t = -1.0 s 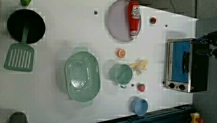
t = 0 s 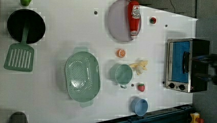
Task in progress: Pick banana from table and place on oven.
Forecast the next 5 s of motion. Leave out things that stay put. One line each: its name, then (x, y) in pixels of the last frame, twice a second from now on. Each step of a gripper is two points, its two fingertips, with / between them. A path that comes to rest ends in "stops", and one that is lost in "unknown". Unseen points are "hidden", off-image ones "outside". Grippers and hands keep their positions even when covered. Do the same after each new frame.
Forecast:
peeled toy banana: (139, 67) (139, 67) (139, 67) (140, 67) (144, 65) (172, 59) (193, 60) (212, 63) (212, 65) (207, 67) (204, 68)
black robot gripper: (190, 59)/(195, 75) (148, 63)/(156, 75) (138, 61)/(146, 72) (135, 65)/(141, 71) (139, 64)/(144, 68) (167, 58)/(173, 63) (189, 58)/(195, 63) (209, 60)/(213, 65) (211, 61)/(216, 67) (209, 62)/(215, 70) (206, 58)/(213, 68)

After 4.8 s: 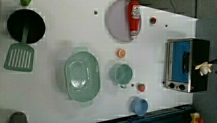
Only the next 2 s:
black robot gripper: (208, 63)/(215, 72) (203, 52)/(211, 62) (200, 41)/(207, 54) (206, 41)/(213, 53) (209, 40)/(215, 53)

